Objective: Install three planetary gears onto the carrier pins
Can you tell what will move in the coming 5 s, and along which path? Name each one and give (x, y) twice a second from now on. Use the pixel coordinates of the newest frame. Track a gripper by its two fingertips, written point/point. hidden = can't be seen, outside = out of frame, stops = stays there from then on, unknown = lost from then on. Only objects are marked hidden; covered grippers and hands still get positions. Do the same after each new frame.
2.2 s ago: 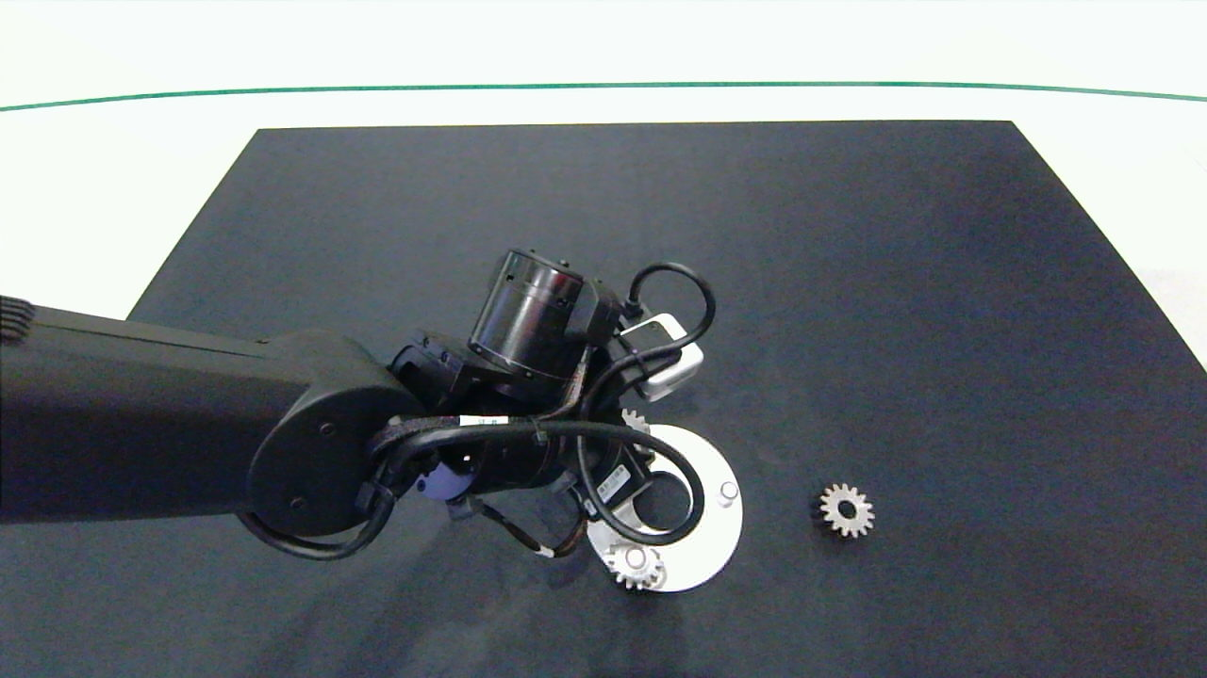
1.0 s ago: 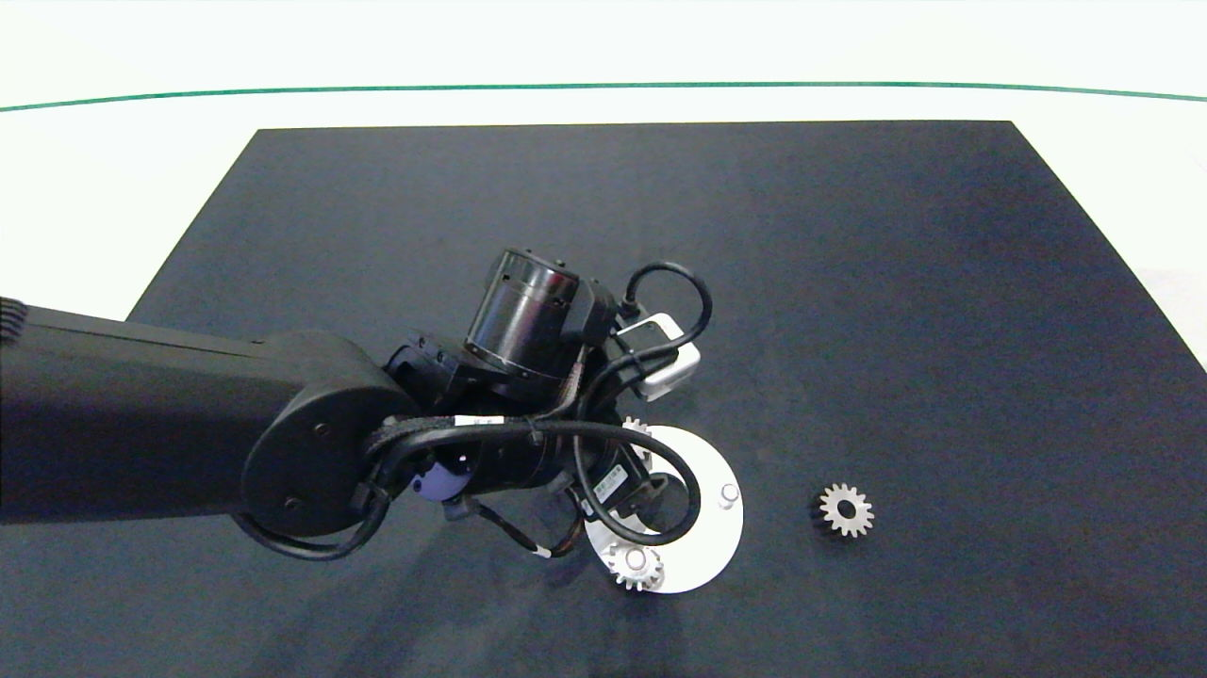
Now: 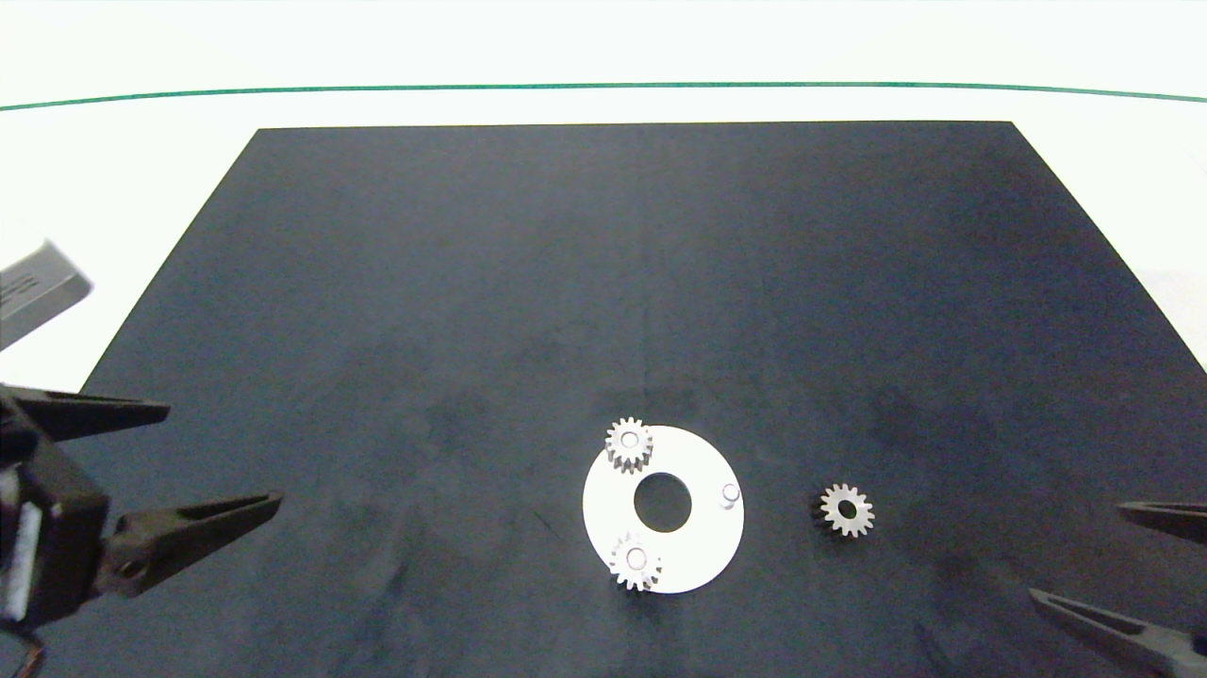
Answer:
small metal gear: (845, 510) (845, 510) (845, 510) (845, 510) (845, 510) (845, 510) (844, 507) (843, 505) (843, 505) (838, 503) (812, 496)
robot's left gripper: (172, 410)/(285, 493) outside/(111, 576) outside/(63, 590) outside/(52, 592) outside/(46, 599) outside/(46, 600) outside/(44, 605) outside/(43, 610) outside/(45, 615) stops
robot's right gripper: (1055, 586)/(1153, 506) (831, 554)/(910, 475) (813, 544)/(892, 475) (817, 516)/(891, 460) (819, 517)/(879, 470) (825, 516)/(873, 478) (826, 516)/(861, 488) (827, 507)/(851, 489) (834, 503)/(846, 495) (838, 501)/(845, 495) (829, 501)/(836, 495)

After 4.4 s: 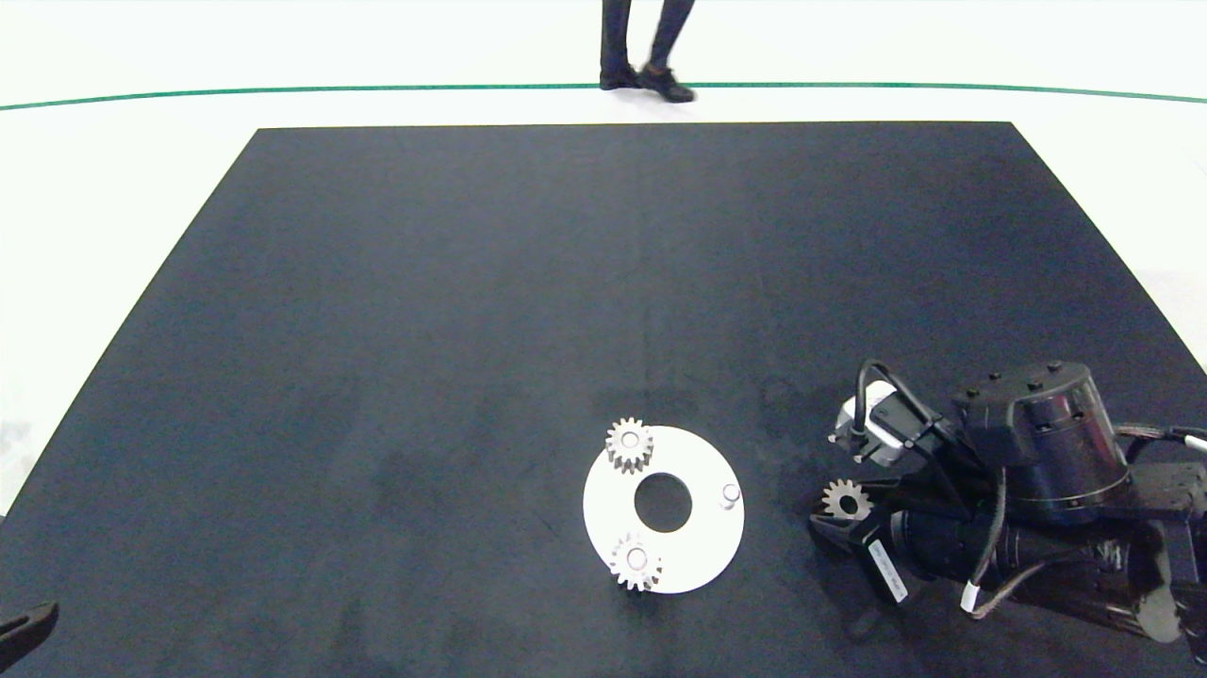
small metal gear: (843, 505) (818, 498) (792, 491) (769, 487) (752, 489) (737, 492) (737, 494) (737, 495) (737, 495) hidden hidden
robot's right gripper: (838, 503)/(845, 497) (830, 492)/(837, 486) (798, 474)/(806, 466) (753, 479)/(760, 472) (738, 488)/(745, 481) (732, 486)/(739, 479) (697, 527)/(771, 448) (696, 525)/(771, 447) (692, 517)/(767, 439) (694, 488)/(772, 417) (687, 468)/(769, 398)

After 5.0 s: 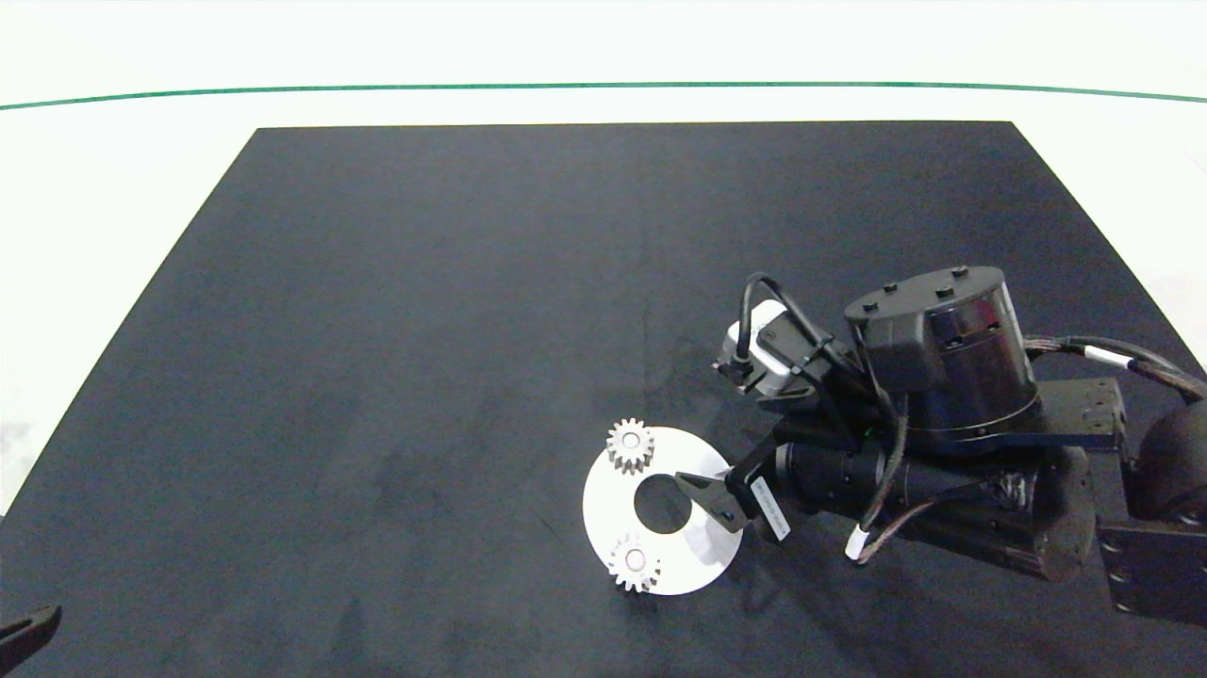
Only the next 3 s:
robot's right gripper: (687, 468)/(769, 398) (739, 449)/(829, 377) (793, 466)/(884, 395) (776, 465)/(864, 397) (754, 471)/(840, 401) (743, 472)/(827, 403) (734, 468)/(817, 401)

